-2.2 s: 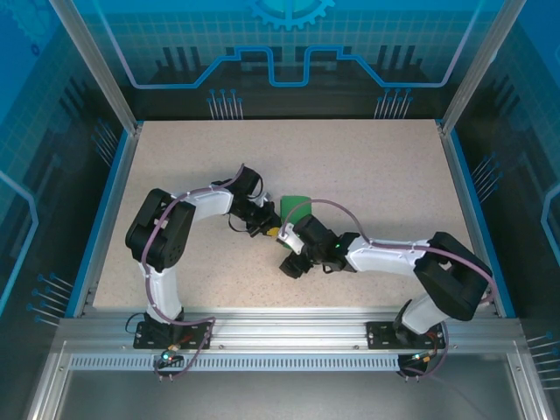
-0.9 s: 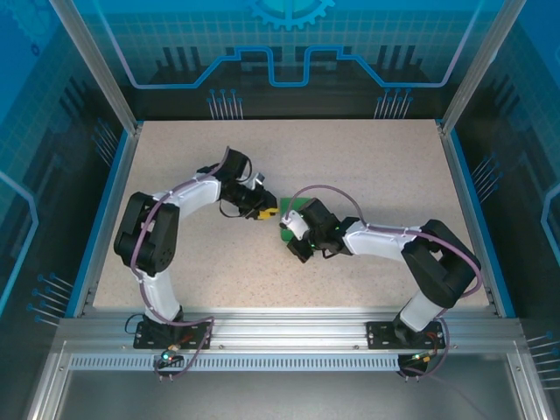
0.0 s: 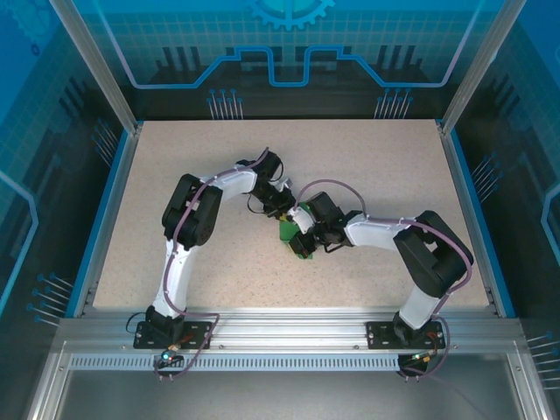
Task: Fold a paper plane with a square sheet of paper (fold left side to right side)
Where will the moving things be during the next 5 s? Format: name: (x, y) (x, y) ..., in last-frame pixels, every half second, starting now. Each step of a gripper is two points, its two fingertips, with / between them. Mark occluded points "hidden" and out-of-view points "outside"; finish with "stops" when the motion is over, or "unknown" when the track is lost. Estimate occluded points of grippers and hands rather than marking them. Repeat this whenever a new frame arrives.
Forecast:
robot's right gripper: (291, 246)/(291, 246) (299, 239)/(299, 239) (302, 235)/(302, 235) (302, 239)/(302, 239) stops

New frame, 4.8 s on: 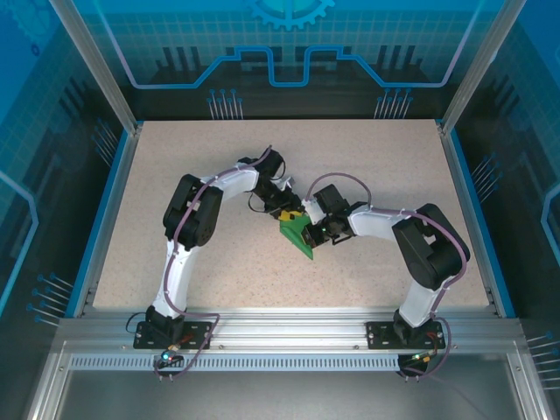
robot's left gripper: (293, 219)/(300, 216) (281, 209)/(285, 208) (293, 231)/(295, 230) (292, 235)/(294, 235) (290, 238)/(292, 237) stops
robot's right gripper: (306, 238)/(306, 238) (306, 239)/(306, 239) (306, 239)/(306, 239) (306, 239)/(306, 239) (305, 239)/(305, 239) (306, 232)/(312, 230) (299, 242)/(299, 242) (295, 246)/(295, 246) (300, 249)/(300, 249) (304, 252)/(304, 252) (315, 261)/(315, 261)

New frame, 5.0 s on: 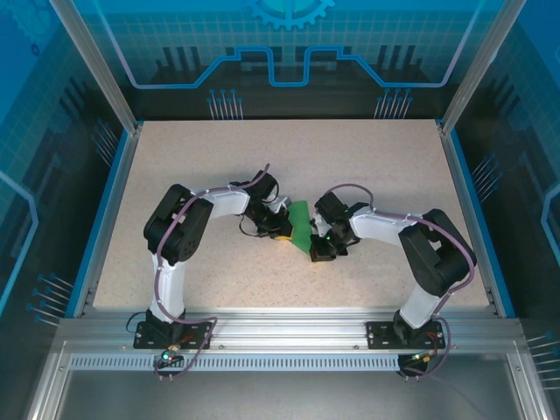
robot's left gripper: (290, 238)/(290, 238) (290, 238)/(290, 238) (290, 238)/(290, 238) (293, 237)/(293, 237) (298, 245)/(298, 245) (298, 244)/(298, 244) (296, 243)/(296, 243) (284, 237)/(284, 237) (274, 227)/(274, 227) (294, 239)/(294, 239) (293, 240)/(293, 240)

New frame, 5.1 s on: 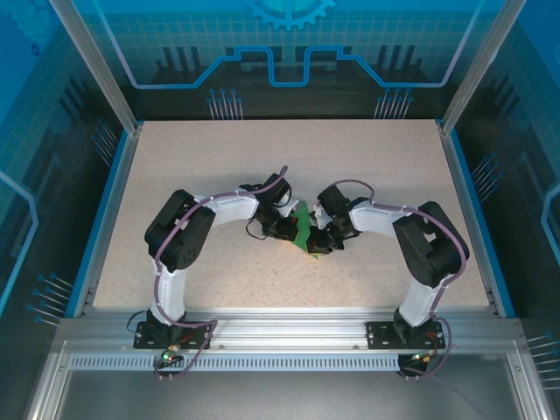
robot's left gripper: (293, 240)/(293, 240) (294, 240)/(294, 240) (290, 228)/(297, 228) (260, 223)/(273, 218) (266, 228)/(279, 221) (281, 227)/(293, 221) (290, 220)/(295, 218) (294, 213)/(298, 211) (293, 216)/(297, 213) (279, 207)/(293, 199) (276, 220)/(285, 215)
robot's right gripper: (310, 253)/(310, 253) (318, 259)/(318, 259) (324, 251)/(327, 251) (307, 230)/(317, 228) (310, 229)/(311, 228) (312, 227)/(313, 227) (315, 221)/(326, 217) (305, 248)/(317, 241) (307, 244)/(313, 240) (309, 243)/(309, 243) (306, 245)/(306, 245)

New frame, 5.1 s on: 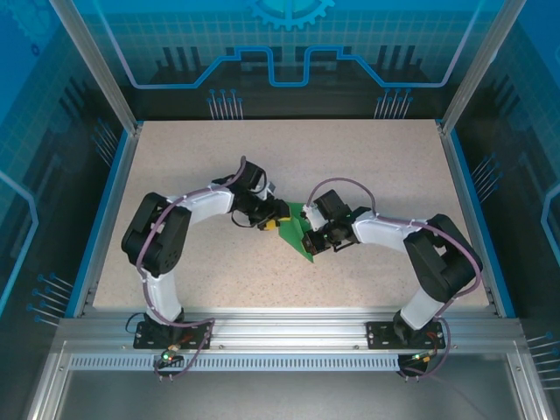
robot's left gripper: (279, 225)/(289, 219) (286, 228)/(297, 222) (287, 229)/(298, 224) (287, 229)/(298, 224) (287, 229)/(298, 224) (288, 229)/(299, 224) (288, 229)/(299, 224) (288, 229)/(299, 224) (286, 229)/(299, 223) (301, 217)/(301, 217) (302, 223)/(302, 223)
robot's right gripper: (305, 246)/(305, 246) (304, 247)/(304, 246) (302, 247)/(306, 246) (303, 229)/(311, 230) (301, 231)/(304, 231) (307, 232)/(307, 232) stops

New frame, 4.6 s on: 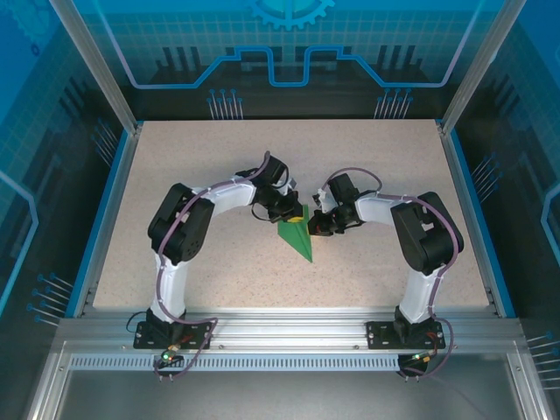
robot's right gripper: (309, 233)/(309, 233) (309, 233)/(309, 233) (308, 233)/(310, 233) (307, 227)/(311, 227) (299, 250)/(302, 250) (303, 259)/(305, 259) (305, 260)/(307, 260) (300, 242)/(301, 242) (306, 248)/(306, 248) (309, 253)/(310, 253) (310, 254)/(310, 254)

